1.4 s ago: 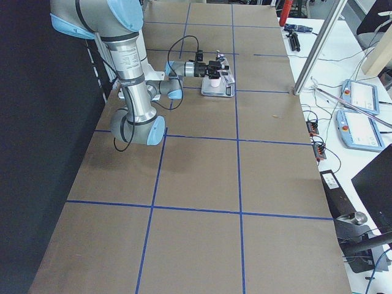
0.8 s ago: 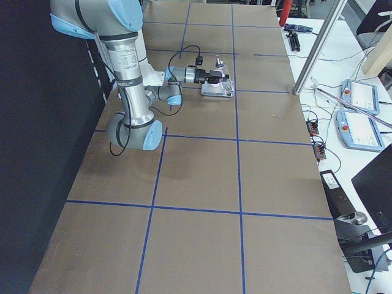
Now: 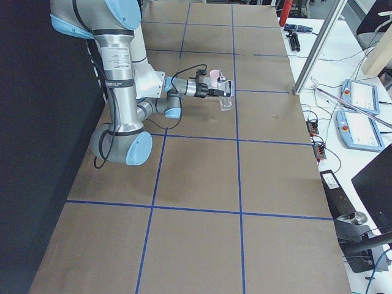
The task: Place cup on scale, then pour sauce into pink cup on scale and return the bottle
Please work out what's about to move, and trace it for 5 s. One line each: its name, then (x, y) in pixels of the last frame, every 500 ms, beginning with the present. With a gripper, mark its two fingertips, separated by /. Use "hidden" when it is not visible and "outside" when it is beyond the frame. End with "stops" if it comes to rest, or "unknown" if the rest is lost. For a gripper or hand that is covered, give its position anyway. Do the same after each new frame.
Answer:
clear glass sauce bottle with metal spout: (224, 94) (223, 100) (223, 106) (222, 111) (222, 116) (221, 119) (221, 122) (221, 124) stops
robot's right gripper: (226, 95)/(230, 94) (226, 101)/(230, 105) (224, 105)/(227, 112) (224, 108)/(226, 117) (224, 115)/(226, 123) (223, 120)/(225, 128) (223, 121)/(224, 130) (223, 123)/(224, 132) stops

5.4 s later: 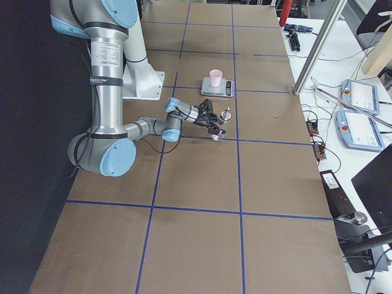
robot's right gripper: (223, 124)/(225, 132) (223, 124)/(225, 133) (224, 124)/(225, 133) (223, 124)/(225, 133) (222, 122)/(224, 134) (221, 120)/(223, 132) (218, 119)/(220, 131) (212, 118)/(215, 131) (206, 118)/(209, 130) (201, 107)/(205, 120) (207, 104)/(211, 119)

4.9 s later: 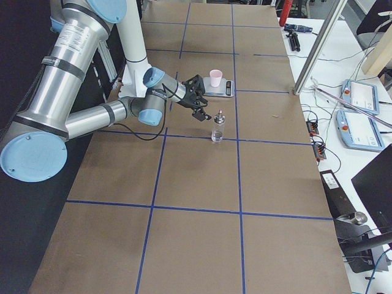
robot's right gripper: (206, 104)/(209, 118) (212, 113)/(217, 130) (219, 130)/(222, 151) (222, 137)/(222, 159) (219, 156)/(213, 176) (218, 164)/(212, 182) (205, 172)/(205, 193) (205, 175)/(206, 196) (208, 181)/(209, 202) (209, 186)/(210, 207) (213, 192)/(213, 214)

